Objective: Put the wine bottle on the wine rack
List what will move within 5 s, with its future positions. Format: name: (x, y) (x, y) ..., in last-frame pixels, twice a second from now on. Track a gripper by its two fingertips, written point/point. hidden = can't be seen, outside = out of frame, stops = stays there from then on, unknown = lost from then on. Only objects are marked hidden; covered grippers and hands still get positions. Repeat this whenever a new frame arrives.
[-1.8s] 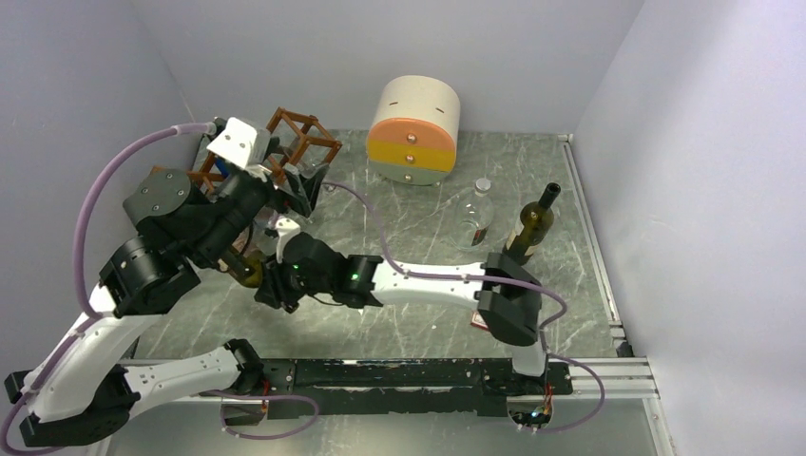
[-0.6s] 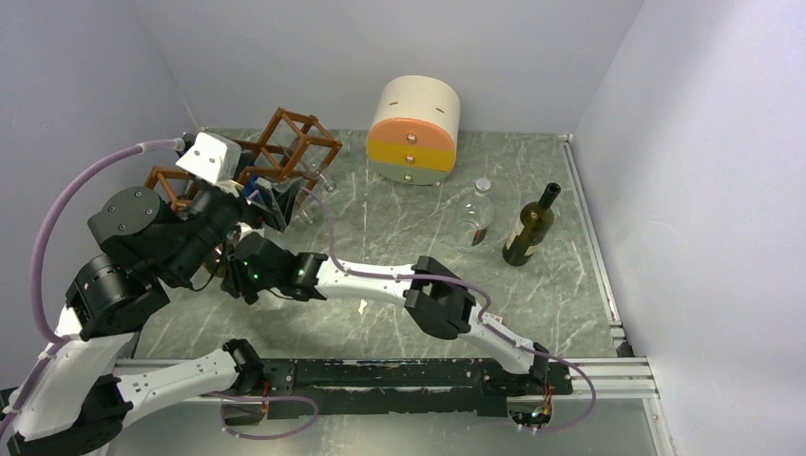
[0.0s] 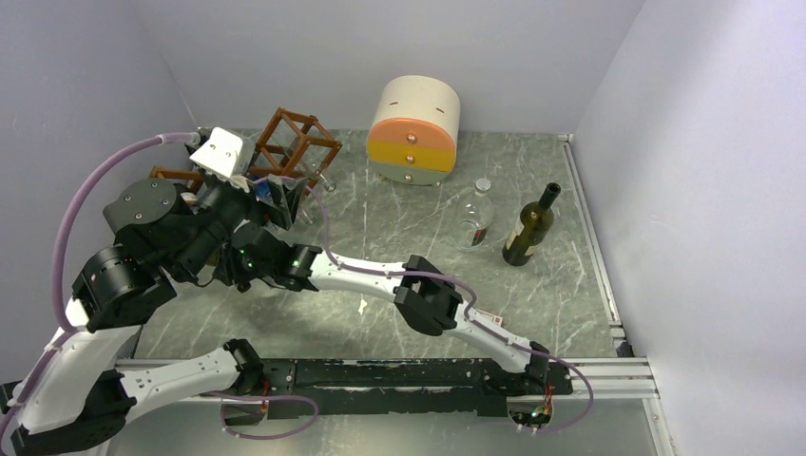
olive wine bottle with dark and gold neck: (209, 244) hidden hidden hidden hidden (229, 224) stops
robot's left gripper: (261, 154)/(308, 177) (254, 157)/(302, 179) (251, 157)/(299, 179) (252, 159)/(300, 180) (249, 158)/(297, 179) (232, 154)/(280, 178) (265, 178)/(308, 201) (308, 186)/(347, 206) (316, 188)/(355, 207) (323, 194)/(360, 215) (344, 195)/(378, 218)
robot's right gripper: (217, 273)/(227, 269) (203, 256)/(220, 251) (200, 250)/(218, 245) (199, 232)/(217, 226) (204, 232)/(223, 224) (272, 219)/(293, 212) (392, 170)/(420, 171) (504, 136)/(537, 147) (547, 161)/(576, 178) (550, 189)/(561, 195) (546, 184)/(558, 189)

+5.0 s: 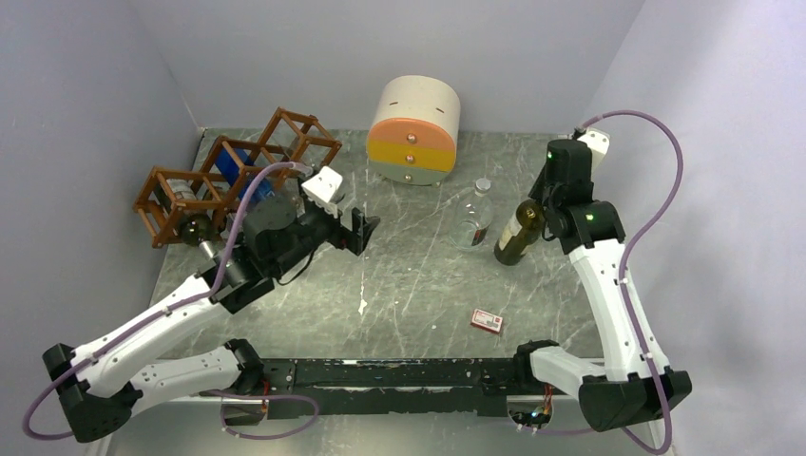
dark green wine bottle with cream label: (523, 228) (479, 249) (436, 250) (419, 249) (411, 250) (411, 249) (412, 243) (412, 233) (407, 202) stops
robot's left gripper: (346, 195)/(379, 218) (382, 222)/(408, 247) (393, 238)/(414, 265) (397, 248)/(415, 272) (400, 260)/(411, 285) (410, 255)/(419, 284) (405, 252)/(412, 281) (401, 209)/(400, 241) (403, 174)/(397, 202) stops
robot's right gripper: (545, 184)/(556, 189) (497, 203)/(508, 205) (435, 205)/(445, 204) (421, 196)/(430, 194) (415, 200)/(423, 197) (413, 198)/(420, 195) (418, 194)/(435, 186) (448, 207)/(473, 194) (442, 240)/(464, 222) (429, 245)/(448, 228) (429, 242)/(438, 235)

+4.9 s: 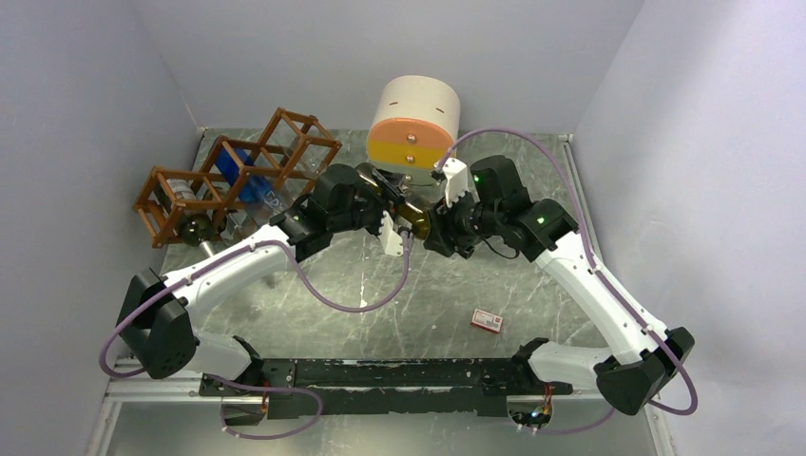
dark green wine bottle with cream label: (401, 203) (404, 202) (413, 174) (401, 160) (337, 139) (287, 124) (272, 137) (269, 146) stops
robot's left gripper: (405, 179)/(397, 208) (404, 173)/(396, 208) (401, 163)/(407, 203) (341, 135)/(380, 158) (263, 141)/(308, 154) (237, 154)/(286, 163) (237, 161)/(285, 170) (240, 162)/(288, 171) (241, 161)/(289, 170) (255, 173)/(299, 188) (292, 185)/(329, 204)
robot's right gripper: (426, 244)/(440, 232) (433, 242)/(441, 235) (437, 222)/(447, 217) (423, 210)/(432, 205) (364, 187)/(373, 184) (301, 168)/(310, 165) (291, 181)/(301, 178) (282, 181)/(298, 177) (286, 170)/(310, 163) (363, 154)/(392, 150) (445, 181)/(477, 184)

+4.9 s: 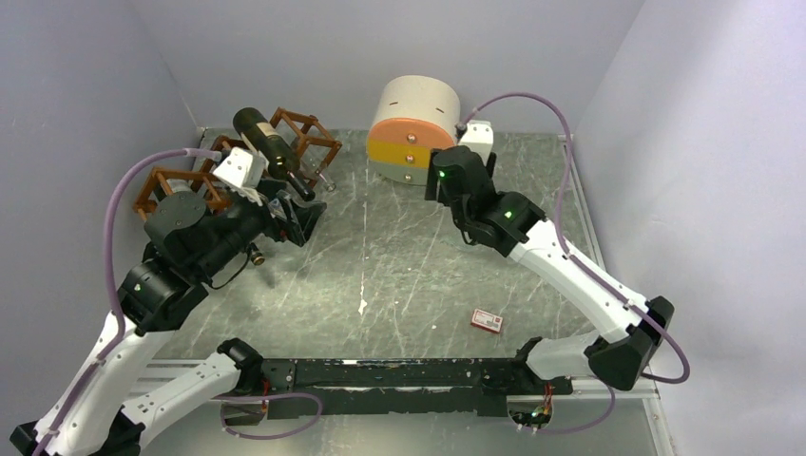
clear glass bottle with silver cap: hidden (474, 215) (474, 215) (474, 215) (440, 222) (412, 228) (397, 233) (389, 232) (385, 231) (381, 229) (375, 225)
robot's left gripper: (288, 183)/(326, 202) (311, 199)/(344, 217) (320, 201)/(352, 215) (321, 195)/(354, 207) (323, 199)/(356, 209) (332, 208)/(365, 216) (335, 203)/(367, 209) (334, 207)/(367, 212) (328, 201)/(362, 206) (322, 197)/(356, 201) (319, 196)/(354, 201)
robot's right gripper: (436, 177)/(468, 179) (476, 195)/(505, 201) (473, 197)/(493, 199) (473, 197)/(489, 198) (460, 197)/(472, 197) (423, 214)/(434, 214) (419, 245)/(428, 242) (415, 260)/(424, 257) (406, 275)/(416, 271) (409, 283)/(419, 279) (396, 271)/(411, 264)

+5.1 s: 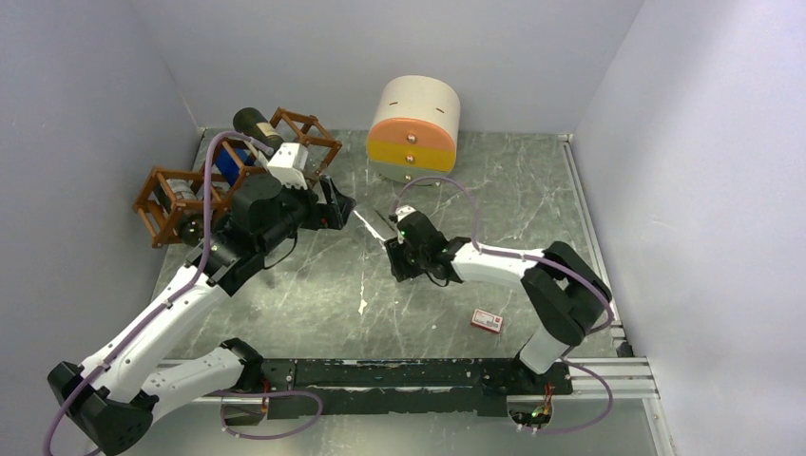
clear glass bottle with silver cap: (374, 224) (374, 223) (376, 219) (384, 210) (366, 165) (302, 155) (223, 165) (207, 172) (201, 167) stops
robot's left gripper: (318, 196)/(353, 200) (317, 197)/(352, 202) (315, 197)/(350, 203) (301, 193)/(338, 198) (260, 174)/(303, 177) (184, 151)/(235, 155) (153, 155)/(207, 160) (164, 158)/(218, 164) (171, 161)/(224, 165) stops
robot's right gripper: (394, 271)/(409, 264) (391, 269)/(405, 262) (392, 266)/(402, 261) (402, 265)/(412, 261) (389, 223)/(400, 219) (298, 176)/(310, 172) (234, 208)/(245, 203) (225, 216)/(236, 210) (216, 209)/(231, 201) (215, 196)/(229, 189) (221, 202)/(234, 196)

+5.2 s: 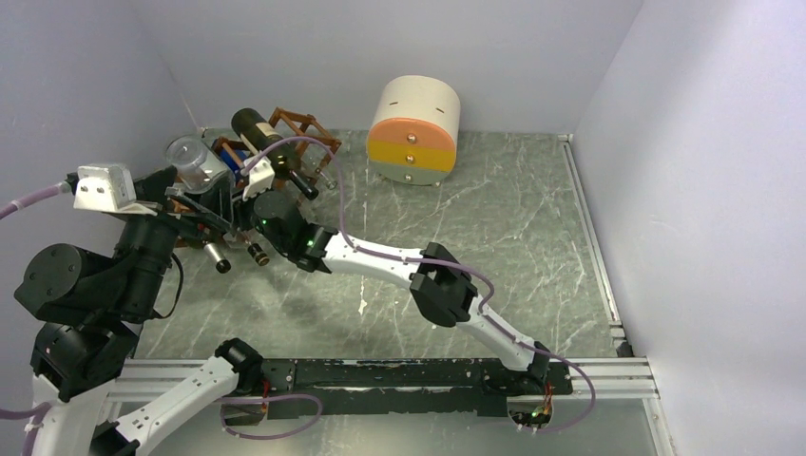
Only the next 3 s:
robot's left gripper: (176, 164)/(229, 168) (178, 165)/(231, 168) (178, 165)/(231, 168) (179, 175)/(230, 174) (211, 201)/(257, 202) (213, 198)/(259, 204) (144, 198)/(197, 207)
robot's right gripper: (223, 202)/(235, 196) (225, 205)/(238, 201) (221, 214)/(249, 211) (246, 213)/(280, 203) (350, 239)/(388, 231) (412, 233)/(452, 231) (462, 192)/(506, 193)

